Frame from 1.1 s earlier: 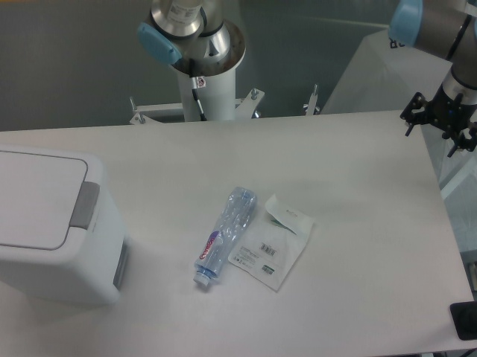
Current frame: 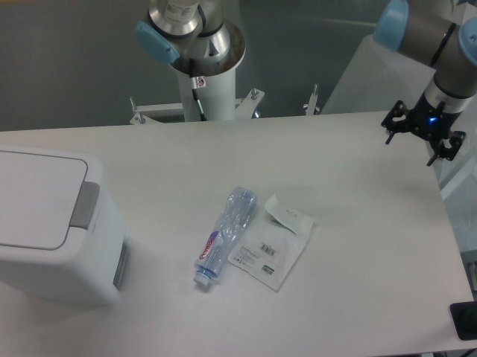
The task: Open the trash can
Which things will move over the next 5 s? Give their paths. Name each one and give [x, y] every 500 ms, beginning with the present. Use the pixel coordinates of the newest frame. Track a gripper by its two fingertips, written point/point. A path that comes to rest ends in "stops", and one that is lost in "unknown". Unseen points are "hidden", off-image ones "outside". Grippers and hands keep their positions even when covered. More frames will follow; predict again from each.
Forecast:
gripper: [430, 162]/[391, 142] [398, 179]/[355, 163] [352, 191]/[306, 179] [299, 203]/[248, 194] [225, 212]/[170, 201] [175, 217]/[117, 202] [146, 221]/[89, 203] [143, 229]/[87, 211] [144, 229]/[88, 211] [143, 228]/[86, 209] [214, 226]/[156, 213]

